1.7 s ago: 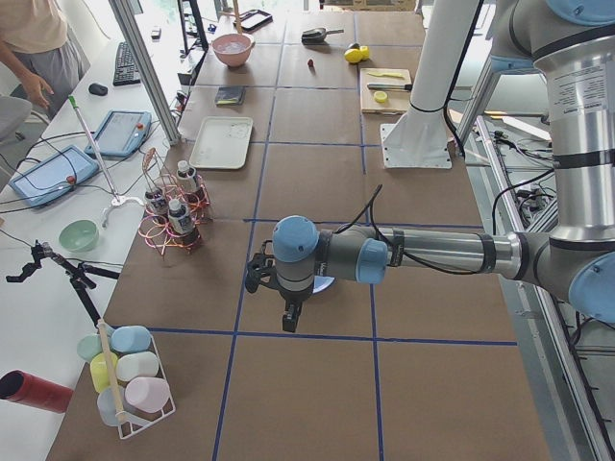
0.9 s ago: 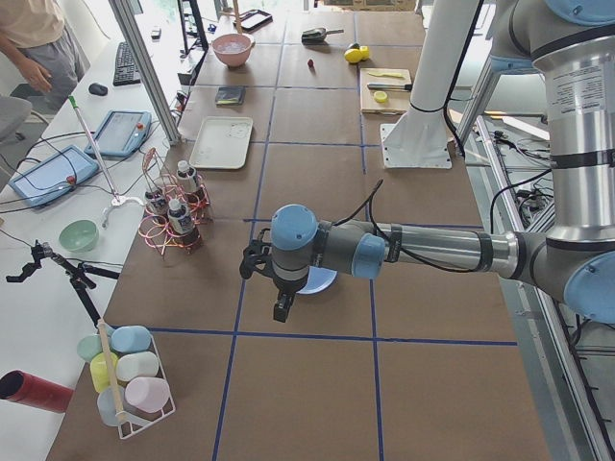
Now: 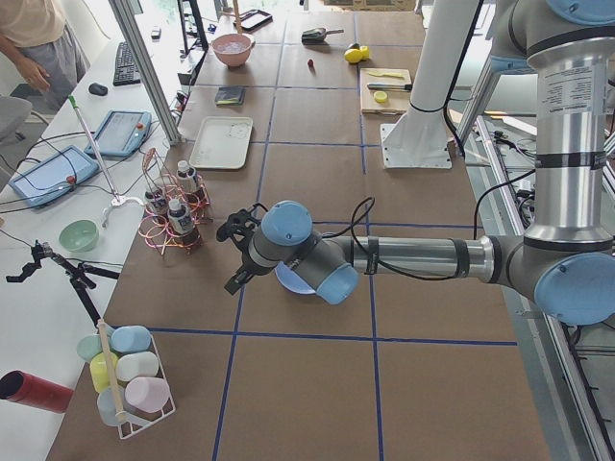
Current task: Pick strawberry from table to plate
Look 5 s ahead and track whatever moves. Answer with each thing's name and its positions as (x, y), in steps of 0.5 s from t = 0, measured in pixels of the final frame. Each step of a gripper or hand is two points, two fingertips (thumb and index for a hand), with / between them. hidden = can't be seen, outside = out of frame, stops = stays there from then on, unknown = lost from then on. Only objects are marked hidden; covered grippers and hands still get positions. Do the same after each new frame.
blue plate: (306, 267) (306, 267) (306, 267) (306, 266) (307, 258) (307, 236) (309, 197) (312, 156) (314, 138) stops
robot's left gripper: (234, 287)/(258, 264) (253, 303)/(271, 277) (276, 300)/(282, 280) (288, 297)/(294, 278) (294, 293)/(297, 284) (296, 256)/(296, 254) (279, 190)/(280, 189) (298, 156)/(298, 155) (307, 155)/(308, 154) (306, 156)/(307, 152) (283, 168)/(292, 149)

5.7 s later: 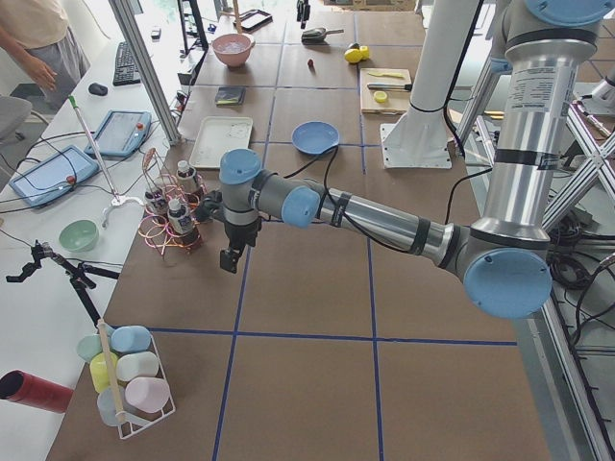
red strawberry: (310, 63) (310, 63) (310, 63) (310, 63) (310, 63) (309, 63) (305, 68) (297, 90) (305, 125) (312, 136) (313, 138)
human hand on the left: (57, 74)/(55, 86) (60, 74)/(59, 87) (63, 75)/(63, 87) (64, 76)/(64, 89) (52, 87)/(51, 99) (40, 98)/(38, 110) (35, 103)/(32, 115) (47, 93)/(44, 104) (70, 66)/(67, 78) (65, 65)/(61, 76) (66, 64)/(62, 75)
human hand on the right: outside outside outside (68, 42)/(74, 42) (56, 38)/(63, 38) (45, 34)/(52, 34) (41, 29)/(48, 29) (53, 23)/(61, 22) (55, 26)/(61, 25) (60, 27)/(67, 27) (62, 28)/(69, 28)
robot's left gripper: (233, 272)/(251, 248) (254, 334)/(269, 301) (260, 344)/(274, 310) stops
robot's right gripper: (300, 28)/(296, 21) (309, 43)/(305, 35) (318, 56)/(313, 47) (314, 63)/(310, 53) (311, 65)/(307, 57) (309, 65)/(307, 60) (303, 64)/(301, 61) (295, 87)/(294, 84) (303, 125)/(303, 121) (311, 139)/(311, 134) (312, 140)/(311, 135)

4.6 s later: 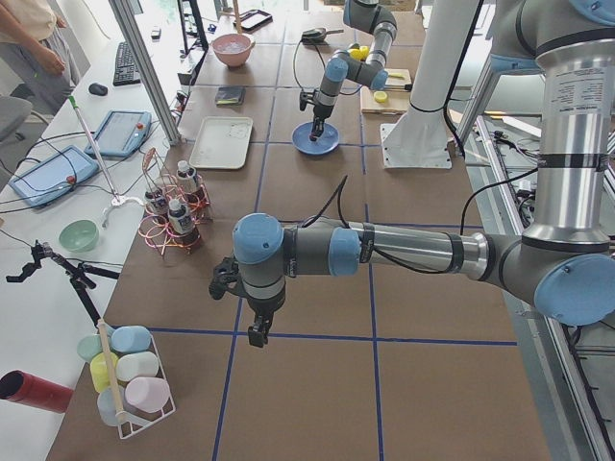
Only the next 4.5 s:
robot's left gripper: (264, 340)/(277, 306) (263, 341)/(277, 306) (265, 343)/(278, 308) (272, 347)/(285, 312) (275, 348)/(287, 312) (277, 340)/(288, 305) stops
robot's right gripper: (311, 139)/(311, 134) (312, 140)/(311, 133) (303, 122)/(302, 111) (286, 78)/(283, 68) (291, 32)/(284, 23) (306, 11)/(301, 2) (315, 10)/(312, 2) stops

